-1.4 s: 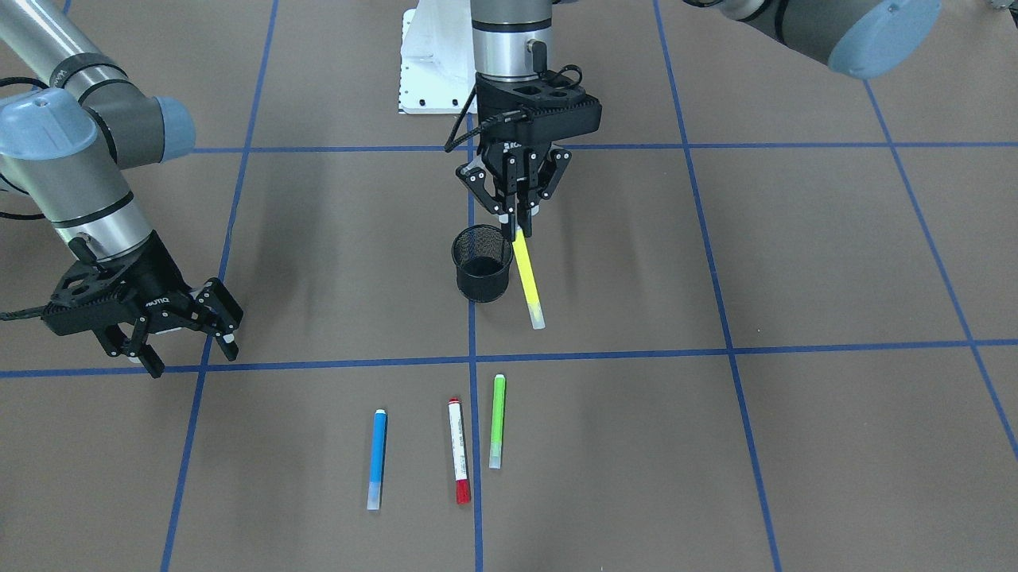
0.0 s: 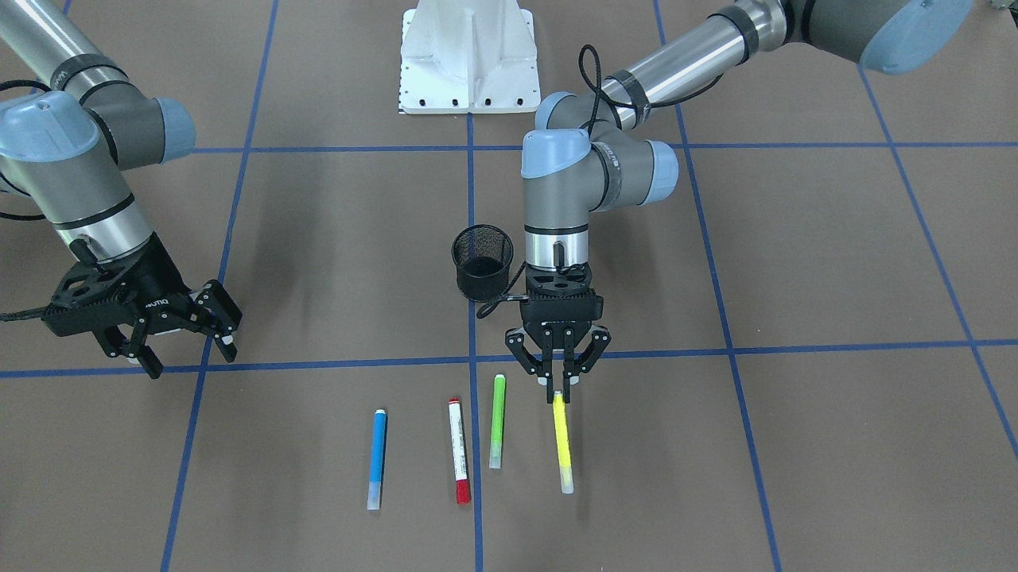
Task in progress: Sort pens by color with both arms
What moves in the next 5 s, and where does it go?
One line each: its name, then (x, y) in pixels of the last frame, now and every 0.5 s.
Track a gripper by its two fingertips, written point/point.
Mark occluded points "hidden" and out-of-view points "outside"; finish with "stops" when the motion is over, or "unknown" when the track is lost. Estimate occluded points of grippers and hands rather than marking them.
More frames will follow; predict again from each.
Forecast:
robot's left gripper: (563, 401)/(551, 401) (557, 410)/(545, 410) (574, 399)/(521, 400) (630, 349)/(564, 347) (808, 331)/(735, 323) (992, 312)/(919, 301) outside/(992, 265) outside/(994, 247) stops
robot's right gripper: (232, 359)/(163, 375) (234, 359)/(166, 374) (235, 358)/(167, 373) (185, 353)/(115, 367) (29, 347)/outside outside outside outside stops

